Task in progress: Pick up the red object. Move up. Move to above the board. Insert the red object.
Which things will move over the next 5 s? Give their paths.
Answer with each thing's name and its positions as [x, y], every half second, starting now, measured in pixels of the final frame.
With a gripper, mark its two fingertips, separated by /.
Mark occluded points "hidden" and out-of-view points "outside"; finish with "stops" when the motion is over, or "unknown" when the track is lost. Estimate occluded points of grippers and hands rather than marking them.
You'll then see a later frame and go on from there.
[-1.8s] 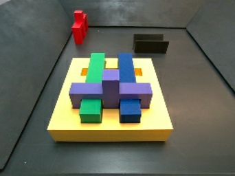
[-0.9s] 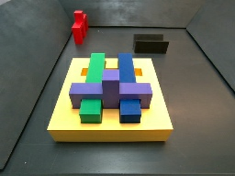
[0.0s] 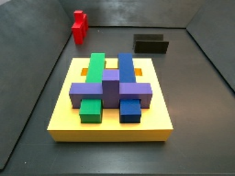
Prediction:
robot gripper: outside [93, 2]/[95, 0] [84, 12]/[87, 2] [77, 16]/[81, 8] [76, 18]/[81, 10] [76, 21]/[81, 13] [76, 23]/[81, 14] [77, 23]/[81, 15] [78, 21]/[81, 15] [79, 20]/[81, 15] [81, 19]/[83, 14]

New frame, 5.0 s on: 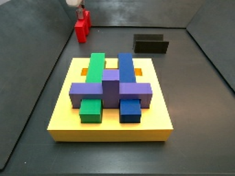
red three-pronged block: [83, 25] [83, 22] [79, 1] hidden hidden [130, 0] [136, 0] [133, 0] [116, 0] [119, 0] [119, 18]
robot gripper: [81, 19]/[83, 14] [81, 17]/[83, 12] outside outside outside outside outside outside outside outside [128, 4]/[108, 6]

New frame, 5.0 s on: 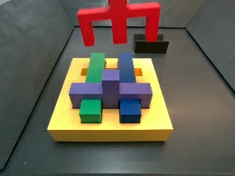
red three-pronged block: [119, 18] [115, 27] [112, 36] [109, 44] [110, 48] [111, 50] [112, 53] [112, 55] [111, 55] stops
robot gripper: [128, 4]/[108, 6] [124, 15]/[104, 17] [120, 26]/[101, 28] [117, 34]/[99, 36] [118, 39]/[100, 41] [119, 42]/[101, 44] [120, 45]/[103, 47] [121, 47]/[103, 49] [120, 47]/[102, 49] stops

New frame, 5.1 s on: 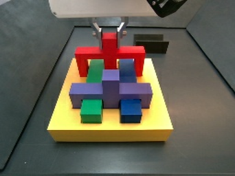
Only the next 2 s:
red three-pronged block: [110, 55] [111, 52] [111, 56] [112, 60] [112, 64]
robot gripper: [118, 48]/[101, 49] [120, 45]/[102, 45] [120, 49]/[103, 49] [120, 53]/[104, 54] [121, 57]/[104, 57]

